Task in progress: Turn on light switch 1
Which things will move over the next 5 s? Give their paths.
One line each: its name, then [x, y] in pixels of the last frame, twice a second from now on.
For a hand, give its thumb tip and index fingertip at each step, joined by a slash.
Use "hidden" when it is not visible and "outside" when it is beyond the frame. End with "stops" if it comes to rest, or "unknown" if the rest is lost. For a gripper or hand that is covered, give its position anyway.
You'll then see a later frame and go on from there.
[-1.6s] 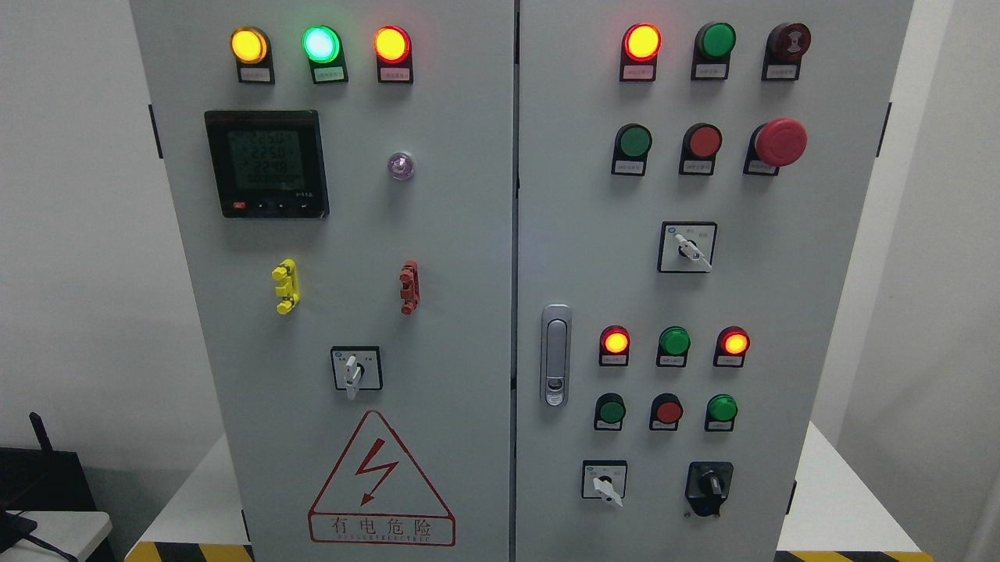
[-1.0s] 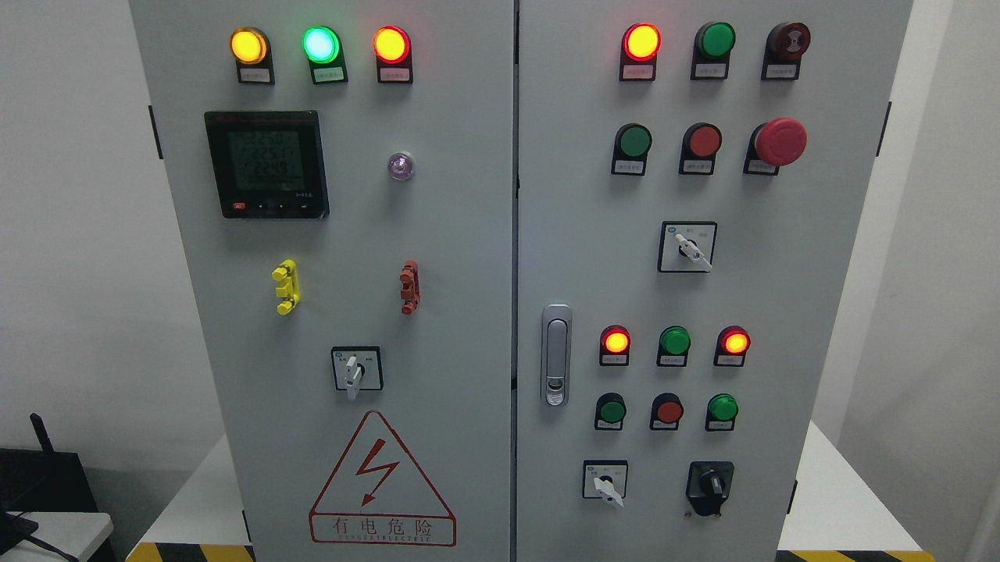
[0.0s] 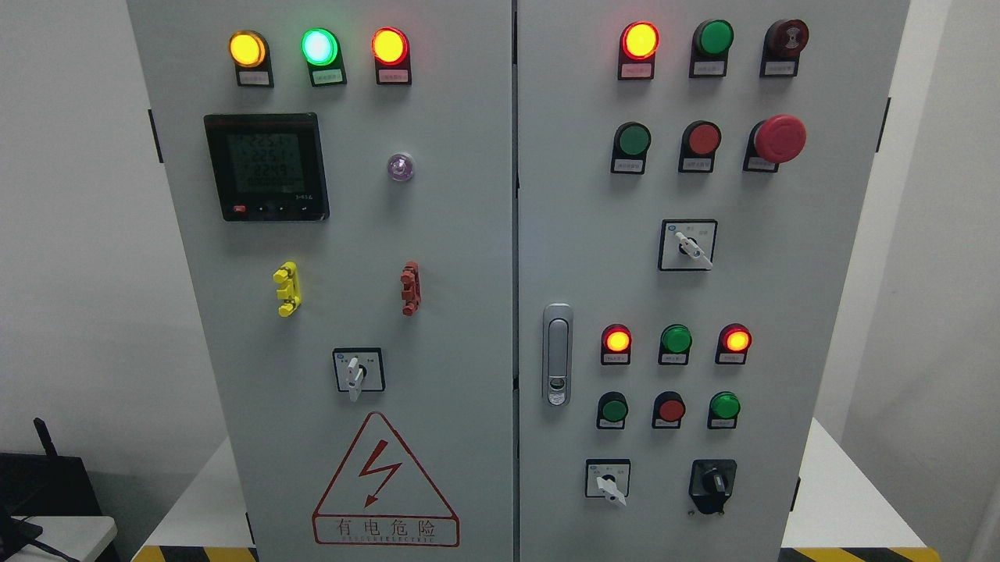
five-fingered robot hand: outside outside outside outside outside outside outside outside [151, 556]/[169, 520] [230, 515]/[253, 489] [292, 474]/[300, 463]

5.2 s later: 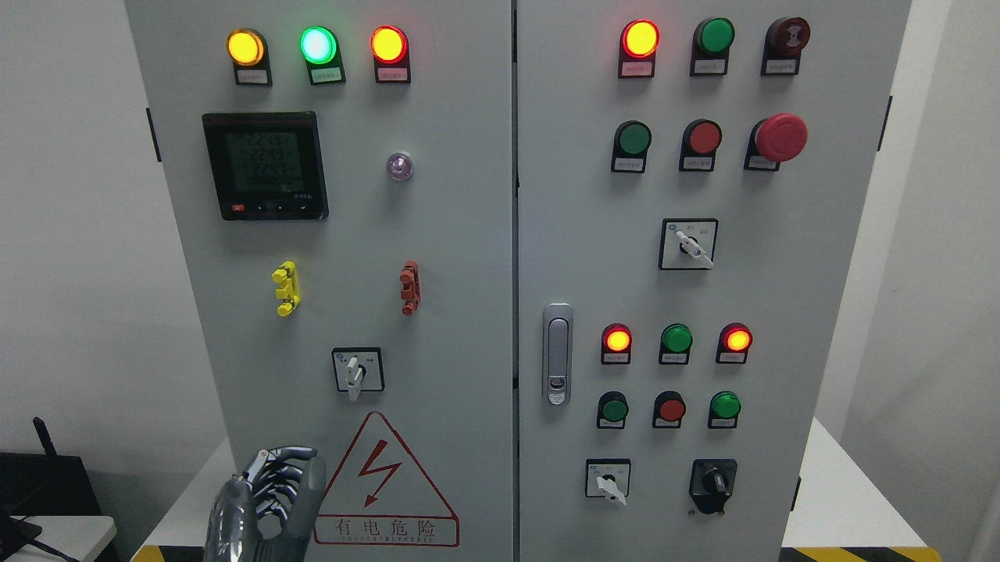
five-fingered robot hand: [317, 461]/[314, 453] [333, 449]/[327, 444] [348, 437]/[340, 436] [353, 412]/[342, 420] [355, 398]/[342, 407] [357, 386]/[342, 396] [358, 381]/[344, 392] [359, 377]/[345, 387] stops

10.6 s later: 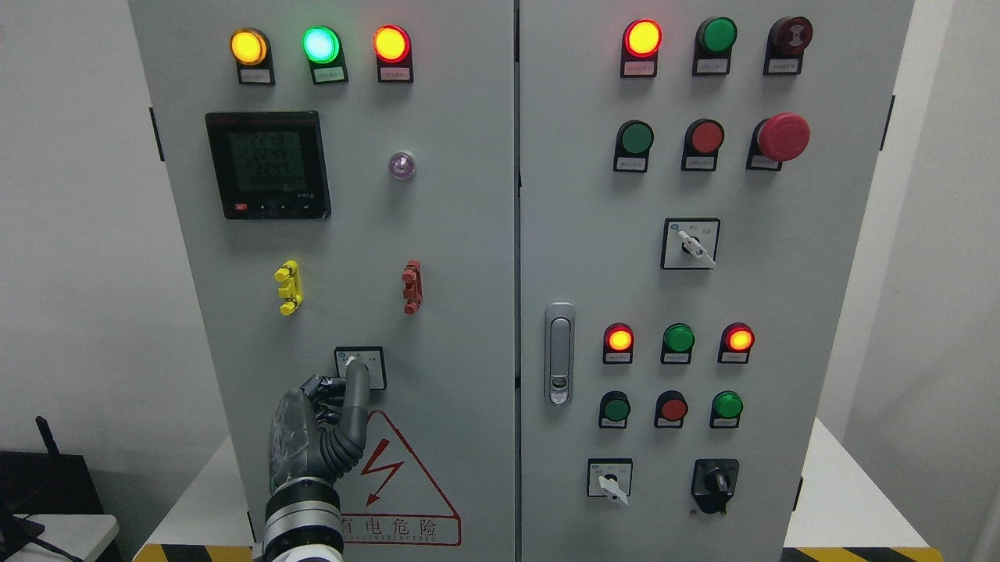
five-fingered robot hand: [356, 364]/[347, 382] [352, 365]/[344, 381] [349, 364]/[342, 382] [346, 362]/[341, 384] [349, 361]/[341, 382] [353, 361]/[342, 379] [340, 406]/[342, 414] [327, 451]/[341, 449] [305, 521]/[329, 502] outside outside

